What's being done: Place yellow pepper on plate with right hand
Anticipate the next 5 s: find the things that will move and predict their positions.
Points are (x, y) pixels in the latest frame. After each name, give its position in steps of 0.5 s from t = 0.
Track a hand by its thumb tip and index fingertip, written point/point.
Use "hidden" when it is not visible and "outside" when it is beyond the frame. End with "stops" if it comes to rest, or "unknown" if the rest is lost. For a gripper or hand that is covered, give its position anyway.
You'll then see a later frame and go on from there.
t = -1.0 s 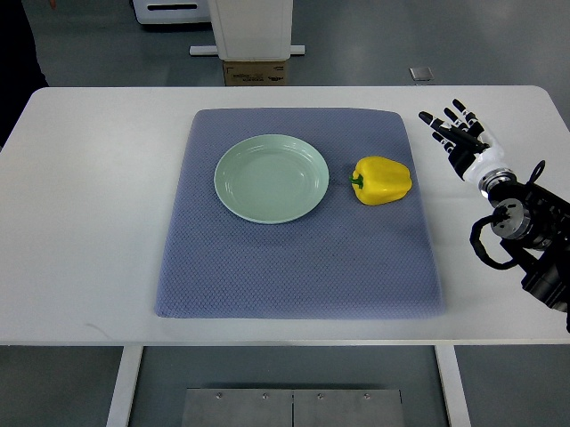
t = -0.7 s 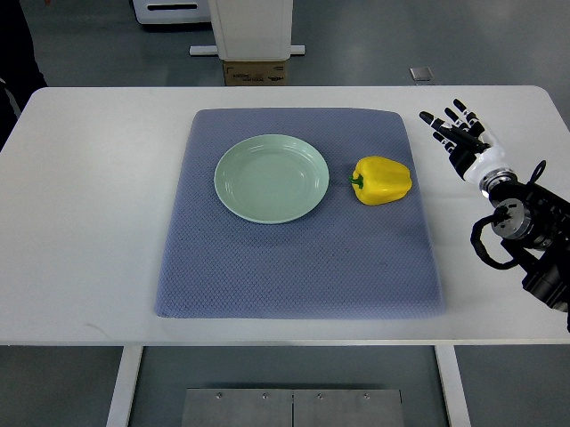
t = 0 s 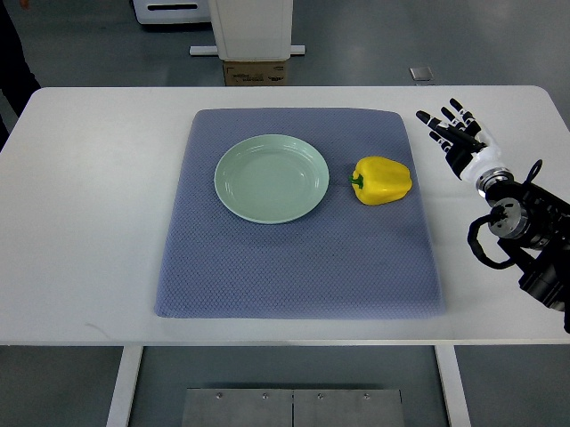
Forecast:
robot hand: (417, 113)/(451, 100) (416, 113)/(450, 100) (420, 110)/(454, 97) (430, 94)/(466, 79) (423, 73)/(458, 50) (397, 76)/(429, 30) (353, 126)/(374, 56) (354, 167)/(350, 87) (370, 198)/(348, 124) (376, 205)/(350, 141) (376, 202)/(354, 149)

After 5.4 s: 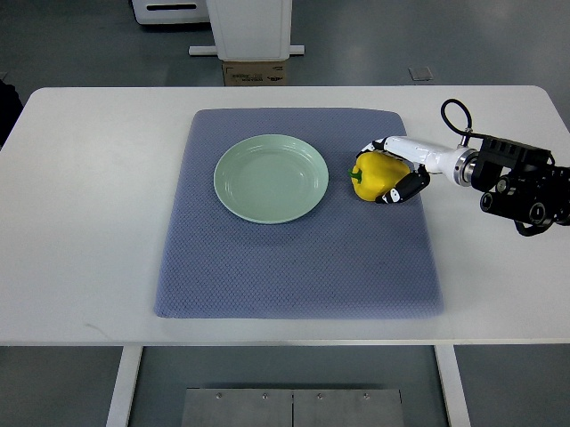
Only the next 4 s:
yellow bell pepper: (380, 176) (341, 158) (306, 151) (290, 162) (293, 171) (296, 177) (296, 175) (297, 172) (297, 170)
robot hand: (376, 200)/(357, 156) (338, 183)/(316, 137) (304, 177)/(280, 130) (288, 187)/(264, 139) (291, 193)/(266, 144) (298, 191)/(275, 142) (315, 162)/(313, 114) (332, 132)/(352, 85) (365, 103)/(401, 65)

